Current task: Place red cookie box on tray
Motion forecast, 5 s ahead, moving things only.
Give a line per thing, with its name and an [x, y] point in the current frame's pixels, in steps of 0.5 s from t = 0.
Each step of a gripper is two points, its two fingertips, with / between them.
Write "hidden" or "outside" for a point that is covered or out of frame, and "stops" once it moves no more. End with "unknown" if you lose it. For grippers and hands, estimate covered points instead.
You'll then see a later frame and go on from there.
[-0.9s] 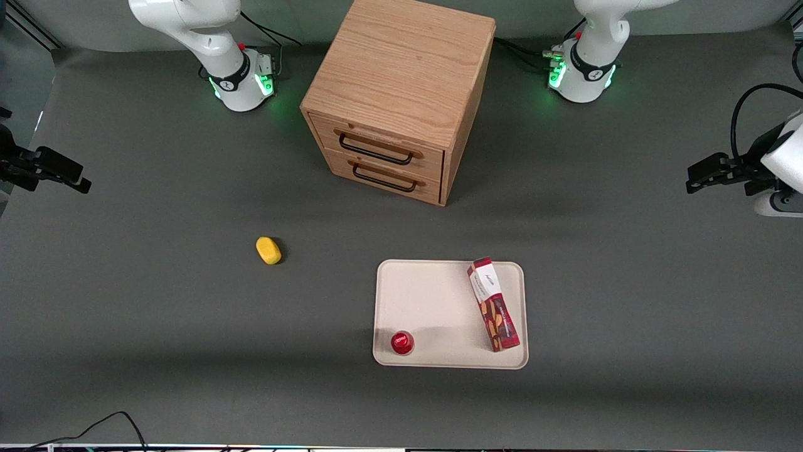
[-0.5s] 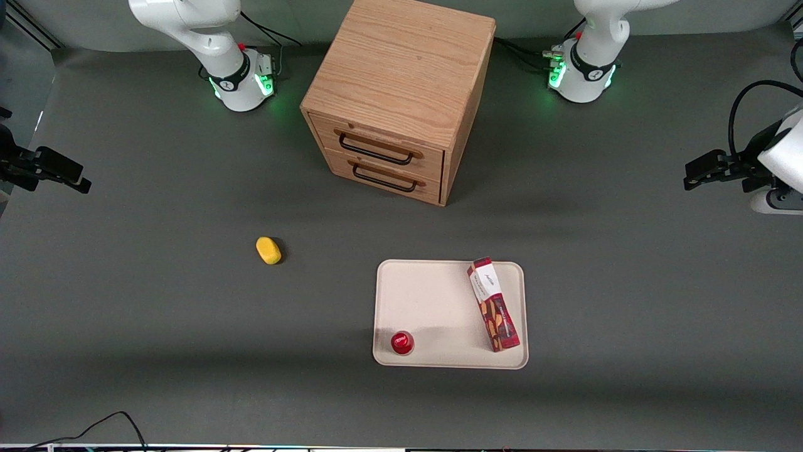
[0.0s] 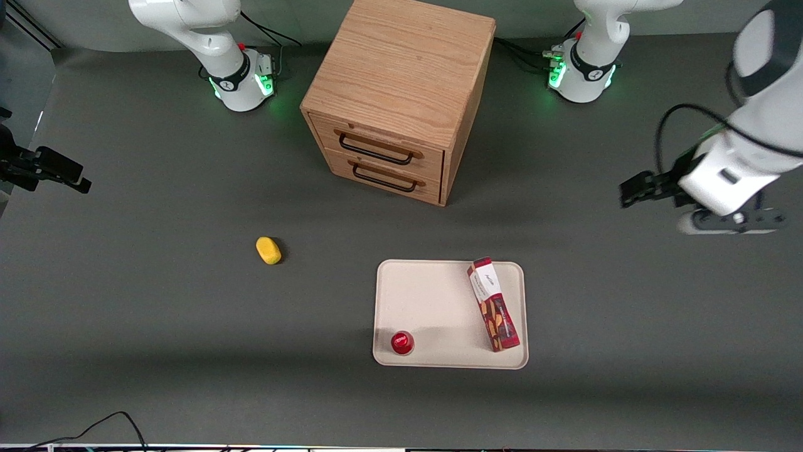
red cookie box: [493, 305] [493, 305] [493, 305] [493, 305] [522, 292] [556, 277] [590, 262] [620, 244] [648, 226] [652, 215] [638, 224]
gripper: [623, 204]/[671, 203] [514, 264]/[555, 256] [486, 296]/[522, 288] [478, 305]/[513, 298] [481, 306]/[497, 302] [498, 306]/[502, 306] [572, 271]/[576, 270] [687, 220]/[691, 220] [690, 211]/[693, 211] [652, 213]/[655, 213] [638, 222]/[641, 221]

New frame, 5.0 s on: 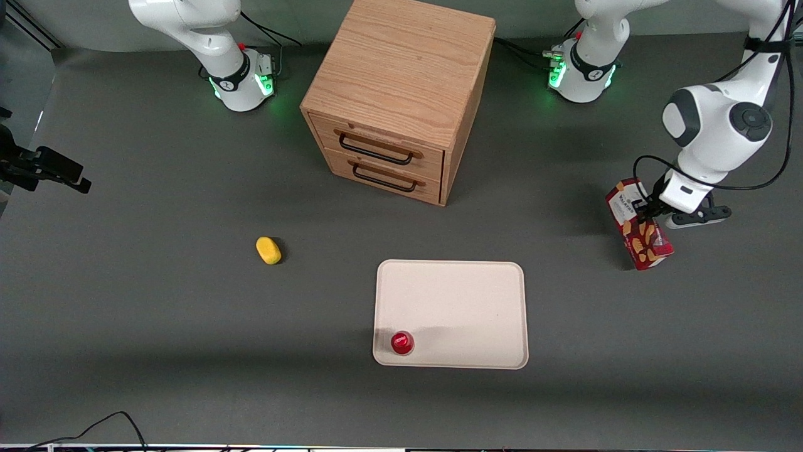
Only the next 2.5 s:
gripper: [639, 221]/[642, 221] [628, 229]/[639, 227] [627, 229]/[660, 223] [651, 207]/[691, 203] [674, 179]/[724, 175] [636, 187]/[688, 185]

